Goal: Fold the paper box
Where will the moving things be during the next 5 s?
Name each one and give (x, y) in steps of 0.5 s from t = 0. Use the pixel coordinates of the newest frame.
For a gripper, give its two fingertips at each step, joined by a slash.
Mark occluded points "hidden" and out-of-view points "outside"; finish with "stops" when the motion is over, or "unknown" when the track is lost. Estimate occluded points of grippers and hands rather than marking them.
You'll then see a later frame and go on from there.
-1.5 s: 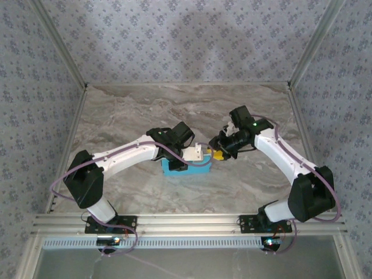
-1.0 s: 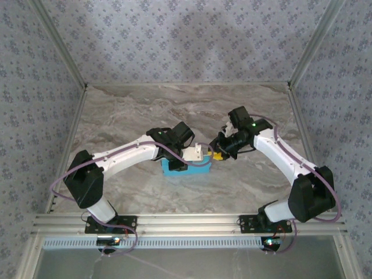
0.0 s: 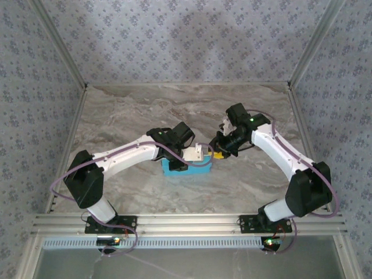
blue paper box: (186, 164) (186, 164) (186, 164) (186, 164) (186, 164) (186, 164) (186, 164) (186, 163) (186, 161) (185, 158) (185, 156)
robot's left gripper: (185, 162)/(185, 167) (185, 162)/(185, 167) (184, 162)/(185, 167) (185, 162)/(185, 167) (185, 162)/(185, 167) (184, 162)/(185, 166) (184, 162)/(185, 166) (185, 149)/(187, 156) (181, 150)/(184, 155) (147, 129)/(151, 130) (147, 132)/(153, 129)

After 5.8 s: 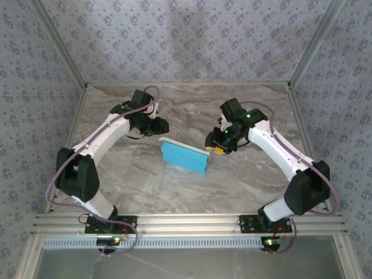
robot's left gripper: (161, 132)/(167, 131) (160, 138)/(167, 136) (161, 137)/(167, 135) (163, 139)/(167, 137) (162, 141)/(165, 139) (161, 142)/(164, 140) (161, 143)/(163, 141) (161, 143)/(163, 142) (160, 145)/(162, 144) (160, 147)/(161, 146) (159, 147)/(160, 147)
robot's right gripper: (207, 148)/(215, 151) (209, 150)/(218, 155) (206, 150)/(214, 156) (203, 148)/(210, 154) (204, 150)/(210, 154) (205, 152)/(209, 155) (205, 154)/(209, 155) (205, 154)/(209, 155) (205, 155)/(208, 156) (205, 158)/(209, 159) (205, 159)/(209, 160)

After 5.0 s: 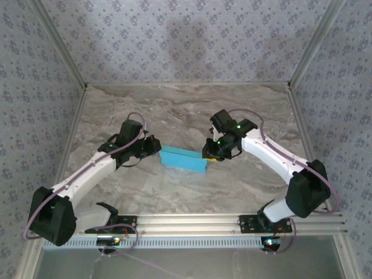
blue paper box: (184, 159) (183, 159) (183, 159) (183, 159) (184, 163) (185, 167) (185, 168) (184, 166) (187, 167) stops
robot's left gripper: (159, 147)/(160, 147) (157, 151)/(159, 150) (159, 150)/(159, 150) (159, 150)/(159, 150) (157, 154)/(157, 154) (150, 179)/(151, 178) (158, 163)/(167, 162) (164, 159)/(169, 158) (164, 165)/(169, 164) (156, 165)/(172, 164) (139, 136)/(161, 137)
robot's right gripper: (205, 159)/(209, 160) (205, 160)/(210, 161) (204, 160)/(209, 162) (204, 160)/(209, 161) (204, 163)/(208, 164) (213, 179)/(219, 179) (207, 170)/(215, 173) (204, 167)/(210, 169) (206, 164)/(211, 166) (207, 160)/(216, 162) (210, 140)/(231, 135)

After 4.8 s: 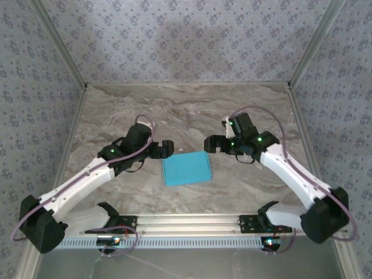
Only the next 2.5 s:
robot's left gripper: (151, 146)/(171, 146) (123, 122)/(146, 125) (101, 146)/(122, 144) (106, 136)/(125, 134) stops
robot's right gripper: (206, 147)/(225, 148) (219, 128)/(242, 120) (243, 134)/(265, 131) (247, 136)/(266, 136) (246, 133)/(266, 133) (246, 133)/(265, 133)

